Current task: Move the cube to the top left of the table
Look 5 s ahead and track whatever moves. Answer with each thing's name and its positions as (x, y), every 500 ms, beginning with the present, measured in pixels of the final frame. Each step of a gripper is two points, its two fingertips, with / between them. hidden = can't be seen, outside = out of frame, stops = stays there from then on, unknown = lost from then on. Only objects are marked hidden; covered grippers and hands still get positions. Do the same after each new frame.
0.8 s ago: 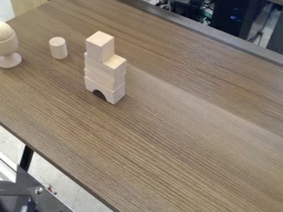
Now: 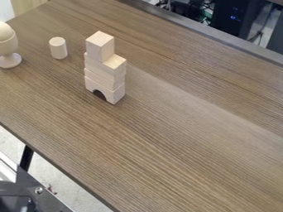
small wooden cube: (100, 46) (100, 46) (100, 46) (100, 46) (100, 46) (100, 46) (101, 45) (101, 17) (98, 15) (95, 25) (94, 30)
black robot gripper: outside (69, 5)/(96, 11) (75, 18)/(102, 27) (79, 26)/(106, 35) (81, 29)/(108, 39) (86, 40)/(111, 50) (90, 43)/(112, 53) (91, 15)/(112, 23) (88, 12)/(108, 19) (86, 19)/(103, 25) (84, 24)/(101, 29)

